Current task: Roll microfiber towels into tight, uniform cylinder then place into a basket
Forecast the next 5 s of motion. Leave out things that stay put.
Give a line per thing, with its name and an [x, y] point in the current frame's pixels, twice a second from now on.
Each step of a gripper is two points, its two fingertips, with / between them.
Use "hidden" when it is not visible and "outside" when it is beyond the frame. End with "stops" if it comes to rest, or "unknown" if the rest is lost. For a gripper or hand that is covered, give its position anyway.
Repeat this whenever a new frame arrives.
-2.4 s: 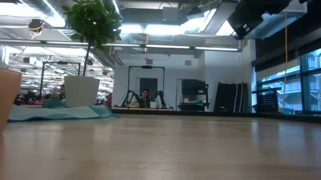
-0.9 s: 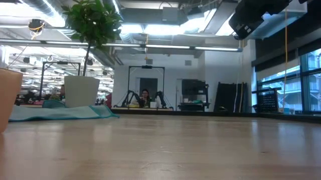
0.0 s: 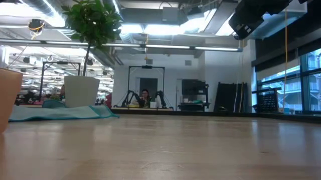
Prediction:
robot's right gripper: [248, 1]/[234, 18] [248, 2]/[234, 18] [242, 7]/[228, 22] stops

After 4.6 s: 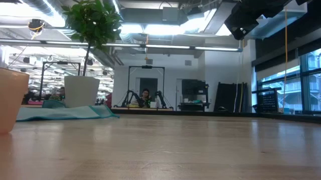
teal microfiber towel: [59, 112] [59, 112] [59, 112] [59, 112] [59, 112] [59, 112] [59, 112] [59, 112] [60, 111] [62, 109] [68, 108]
robot's left gripper: outside outside outside [9, 66]/[32, 51] [8, 65]/[29, 55] [16, 58]/[38, 45] [17, 58]/[41, 45] [16, 58]/[42, 45] [16, 58]/[42, 45] [52, 54]/[65, 38] [57, 50]/[69, 30]
robot's right gripper: [242, 7]/[228, 22] [242, 7]/[228, 22] [239, 2]/[226, 18] outside/[190, 11] [126, 54]/[131, 63] [111, 88]/[117, 93] [109, 108]/[114, 110] [107, 113]/[111, 113] [109, 113]/[109, 113] [116, 83]/[116, 83] [114, 74]/[114, 74]

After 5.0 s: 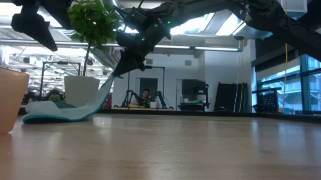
teal microfiber towel: [68, 108] [68, 108] [68, 108] [69, 108] [118, 102] [132, 98] [138, 96] [139, 96] stops
robot's left gripper: [57, 50]/[69, 30] [59, 49]/[70, 29] [65, 55]/[78, 39] [73, 67]/[87, 59] [89, 61]/[102, 53] [98, 60]/[111, 54] [121, 50]/[131, 42] [98, 74]/[110, 71] [96, 100]/[109, 100] [93, 111]/[105, 114] [89, 118]/[100, 120]
robot's right gripper: [114, 74]/[114, 74] [115, 74]/[115, 74] [114, 73]/[114, 73] [115, 73]/[115, 73] [134, 56]/[134, 56] [153, 40]/[153, 40] [156, 39]/[156, 39] [168, 42]/[168, 42] stops

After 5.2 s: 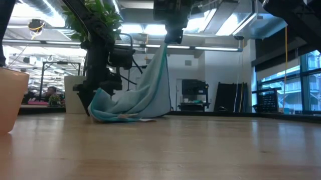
teal microfiber towel: [141, 96] [142, 96] [142, 99] [137, 104] [138, 109] [136, 113] [136, 113] [136, 113] [136, 113] [136, 112] [137, 104]
robot's left gripper: [90, 119]/[99, 120] [91, 118]/[91, 118] [88, 92]/[88, 92] [71, 80]/[71, 80] [68, 85]/[68, 85] stops
robot's right gripper: [167, 42]/[167, 42] [170, 43]/[170, 43] [179, 52]/[179, 52] [193, 71]/[193, 71] [209, 87]/[209, 87] [200, 89]/[201, 90] [154, 77]/[148, 81] [139, 102]/[133, 103] [142, 124]/[137, 121] [140, 124]/[140, 124] [158, 99]/[158, 99]

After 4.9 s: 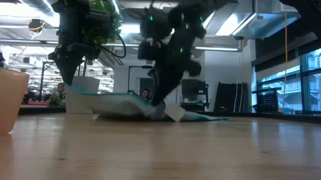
teal microfiber towel: [135, 107] [144, 96] [149, 83] [154, 80] [160, 79] [166, 78] [170, 74] [175, 70] [175, 74] [173, 84] [172, 95]
robot's left gripper: [69, 85]/[69, 85] [79, 74]/[79, 74] [90, 44]/[90, 44] [95, 33]/[95, 33] [106, 28]/[106, 28] [123, 27]/[123, 27] [129, 26]/[129, 26] [131, 20]/[131, 20] [126, 35]/[126, 35] [110, 47]/[110, 47] [89, 72]/[89, 72]
robot's right gripper: [153, 107]/[153, 106] [162, 72]/[162, 72] [180, 50]/[180, 50] [191, 24]/[191, 24] [196, 21]/[196, 21] [200, 35]/[200, 35] [209, 30]/[209, 30] [214, 21]/[214, 21] [220, 42]/[220, 42] [235, 52]/[235, 53] [228, 66]/[227, 66]

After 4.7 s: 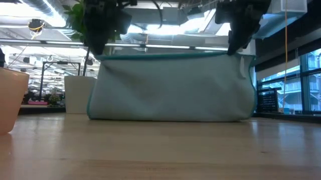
teal microfiber towel: [172, 88] [172, 100] [168, 102] [166, 103] [163, 111] [161, 117] [161, 117] [160, 117] [157, 117] [154, 117] [153, 117]
robot's left gripper: [99, 57]/[99, 57] [98, 76]/[98, 76] [102, 84]/[102, 84] [103, 86]/[103, 86] [111, 85]/[113, 85] [109, 86]/[114, 86] [106, 95]/[109, 94] [94, 114]/[97, 114] [83, 120]/[85, 119] [97, 99]/[98, 96] [82, 106]/[84, 107]
robot's right gripper: [229, 55]/[229, 55] [224, 78]/[224, 78] [219, 86]/[219, 86] [212, 82]/[212, 82] [209, 80]/[210, 81] [205, 76]/[206, 78] [220, 90]/[219, 95] [221, 112]/[220, 114] [219, 121]/[221, 121] [204, 102]/[205, 106] [217, 118]/[216, 122]

